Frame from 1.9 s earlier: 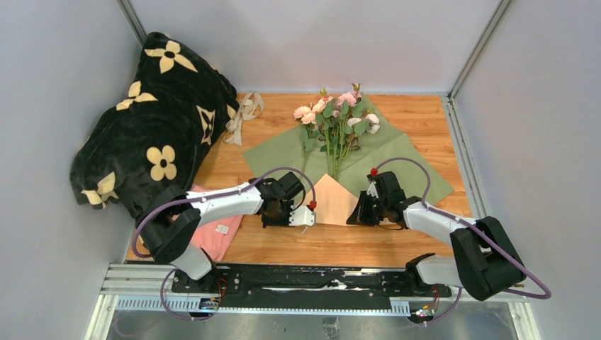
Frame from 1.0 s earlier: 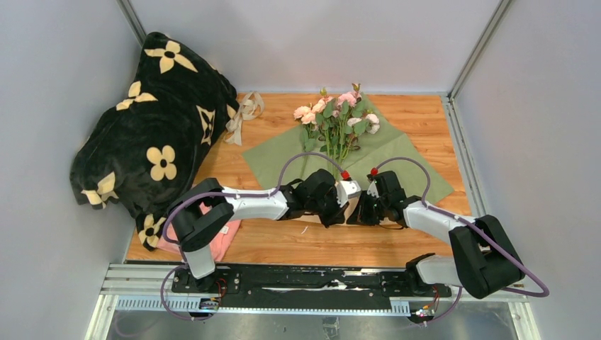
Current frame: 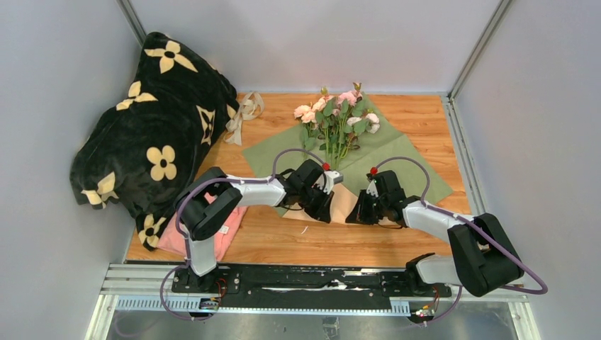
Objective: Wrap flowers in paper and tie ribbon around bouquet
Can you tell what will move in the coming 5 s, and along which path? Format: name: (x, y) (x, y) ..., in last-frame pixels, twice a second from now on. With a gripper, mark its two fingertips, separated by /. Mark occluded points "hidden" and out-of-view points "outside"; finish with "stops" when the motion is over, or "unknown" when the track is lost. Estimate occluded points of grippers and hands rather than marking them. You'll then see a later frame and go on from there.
robot's left gripper: (328, 221)/(328, 221) (305, 218)/(305, 218) (288, 219)/(288, 219) (282, 216)/(282, 216) (297, 188)/(297, 188) (319, 188)/(319, 188) (313, 186)/(315, 187) (320, 192)/(322, 197) (318, 204)/(320, 209) stops
robot's right gripper: (348, 220)/(348, 220) (348, 220)/(348, 220) (349, 220)/(349, 220) (349, 220)/(349, 220) (350, 220)/(350, 220) (350, 220)/(350, 220) (350, 220)/(350, 220) (352, 219)/(352, 219) (367, 220)/(376, 224) (381, 221)/(393, 238) (391, 226)/(391, 226)

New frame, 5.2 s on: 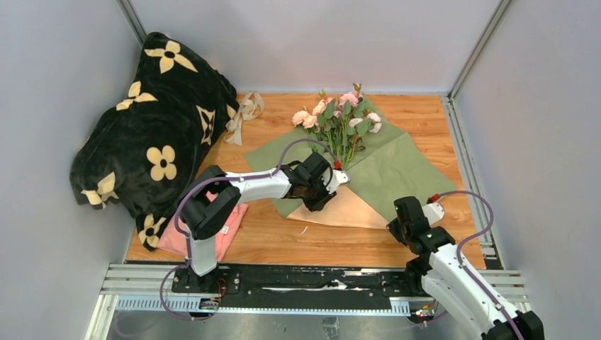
green and peach wrapping paper: (350, 170) (346, 167) (338, 165) (327, 164) (326, 165) (339, 166) (343, 166) (342, 165) (332, 160) (313, 153) (312, 153)
robot's left gripper: (319, 204)/(322, 209) (331, 204)/(333, 210) (352, 202)/(355, 207) (333, 192)/(341, 201) (316, 192)/(322, 198) (320, 197)/(326, 203) (321, 197)/(326, 202) (321, 197)/(326, 202) (324, 192)/(329, 198) (323, 192)/(329, 197) (299, 173)/(310, 174)
robot's right gripper: (393, 226)/(393, 226) (395, 212)/(395, 212) (387, 201)/(387, 201) (350, 195)/(350, 195) (345, 194)/(345, 194) (347, 217)/(365, 221) (353, 213)/(371, 224) (367, 212)/(367, 212) (357, 197)/(357, 197) (323, 195)/(323, 195) (312, 203)/(312, 203)

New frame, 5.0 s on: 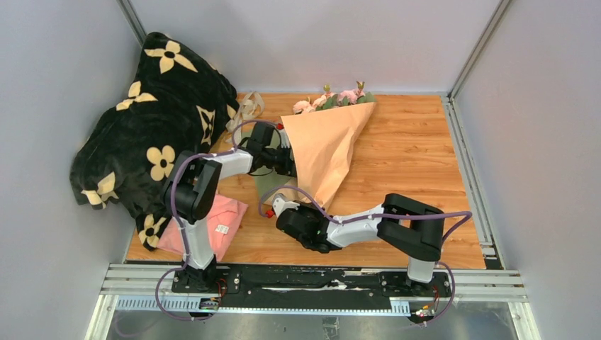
robot's left gripper: (301, 175)/(311, 176) (272, 155)/(283, 153) (276, 172)/(289, 167) (294, 183)/(296, 182) (291, 186)/(291, 186) (290, 188)/(290, 188) (290, 189)/(290, 189) (289, 189)/(289, 189) (288, 189)/(289, 189) (284, 149)/(291, 152) (301, 188)/(301, 188)
robot's right gripper: (312, 203)/(312, 203) (308, 204)/(308, 204) (308, 204)/(308, 204) (307, 204)/(307, 204) (302, 214)/(305, 204) (303, 196)/(303, 195) (327, 213)/(327, 213) (317, 200)/(317, 200) (309, 211)/(309, 211) stops

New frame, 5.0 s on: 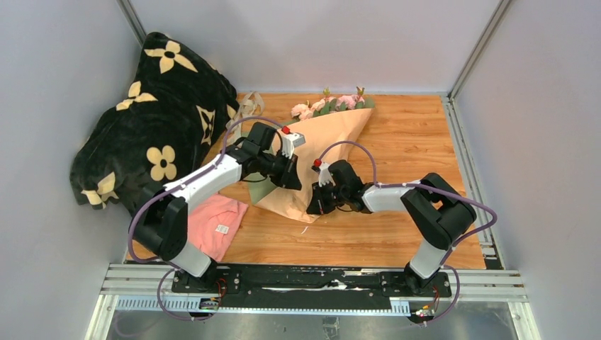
green and peach wrapping paper: (306, 160) (305, 161) (304, 162) (303, 163) (304, 163) (313, 161) (321, 160) stops
robot's left gripper: (302, 188)/(302, 188) (300, 205)/(300, 205) (297, 208)/(297, 208) (295, 209)/(295, 209) (294, 210)/(294, 210) (316, 216)/(316, 216) (317, 215)/(317, 215) (314, 209)/(315, 210) (257, 171)/(273, 169) (271, 192)/(280, 187) (278, 190)/(278, 190)
robot's right gripper: (307, 212)/(307, 212) (307, 213)/(307, 213) (324, 221)/(324, 221) (336, 194)/(348, 198) (331, 187)/(331, 187) (355, 183)/(355, 183) (347, 187)/(348, 187) (324, 199)/(324, 199) (322, 201)/(322, 201) stops

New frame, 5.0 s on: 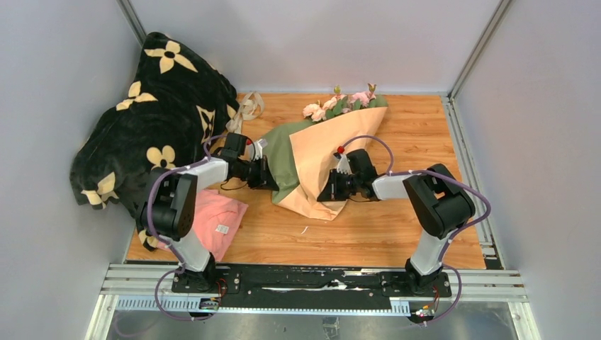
pink flower bunch: (342, 126) (342, 125) (342, 125) (341, 126) (340, 126) (342, 128) (343, 129) (341, 131) (325, 136) stops
green and peach wrapping paper: (320, 159) (334, 156) (340, 156) (336, 155) (336, 154) (342, 159) (343, 160) (341, 163) (329, 173) stops
robot's left gripper: (279, 189)/(279, 189) (320, 184)/(320, 184) (327, 191)/(327, 191) (308, 179)/(308, 179) (308, 178)/(308, 178) (329, 190)/(329, 190) (333, 196)/(333, 196) (336, 204)/(336, 204) stops
robot's right gripper: (318, 200)/(318, 200) (313, 197)/(313, 197) (321, 195)/(321, 195) (316, 190)/(316, 190) (311, 181)/(311, 181) (315, 189)/(315, 189) (338, 179)/(339, 179) (356, 176)/(359, 178) (345, 182)/(347, 183) (345, 158)/(356, 158) (337, 160)/(337, 160)

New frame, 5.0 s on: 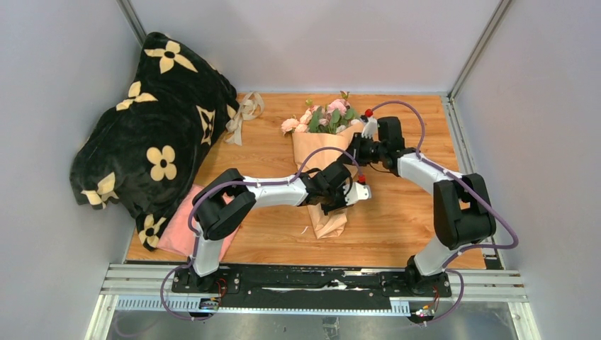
robot's left gripper: (338, 207)/(338, 207) (336, 197)/(338, 213) (340, 203)/(341, 208) (343, 227)/(340, 237) (343, 229)/(339, 238) (343, 228)/(339, 238) (332, 236)/(323, 249) (326, 225)/(322, 235) (341, 231)/(336, 244) stops
robot's right gripper: (338, 160)/(338, 160) (351, 166)/(351, 166) (352, 168)/(352, 168) (354, 169)/(354, 169) (374, 155)/(380, 156) (337, 188)/(337, 188) (334, 195)/(334, 195) (336, 192)/(336, 192) (339, 187)/(340, 187) (354, 186)/(366, 191) (347, 180)/(352, 184)

